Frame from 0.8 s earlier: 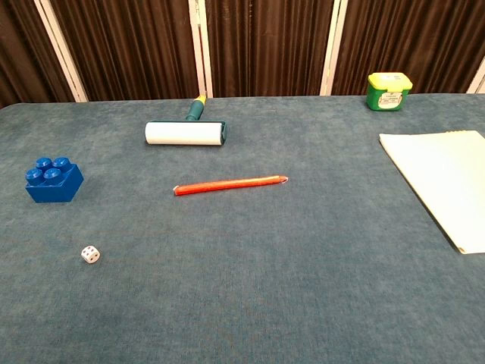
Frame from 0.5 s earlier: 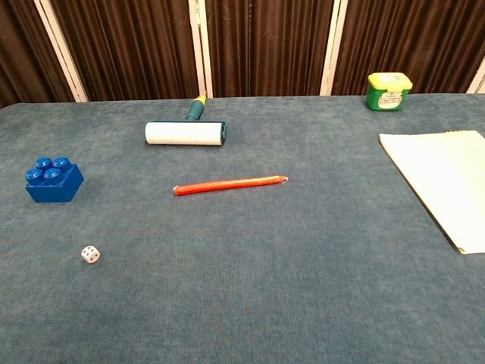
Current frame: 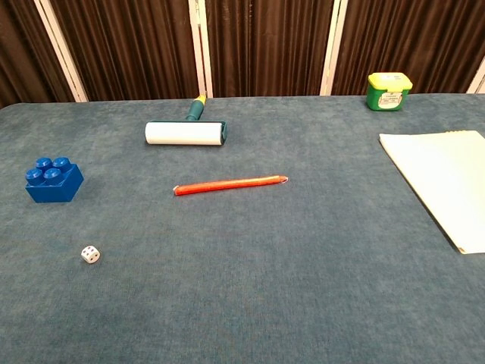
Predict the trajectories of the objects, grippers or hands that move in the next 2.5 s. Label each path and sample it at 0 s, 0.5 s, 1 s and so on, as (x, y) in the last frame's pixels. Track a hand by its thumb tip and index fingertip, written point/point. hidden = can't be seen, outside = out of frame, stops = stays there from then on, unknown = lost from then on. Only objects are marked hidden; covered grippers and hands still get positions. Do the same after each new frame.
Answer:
small white die: (90, 254) (90, 254) (91, 254) (91, 254) (83, 260) (80, 261)
left robot hand: outside (35, 278)/(93, 234) (33, 287)/(90, 245) (31, 296)/(88, 253) (7, 300)/(70, 253) outside

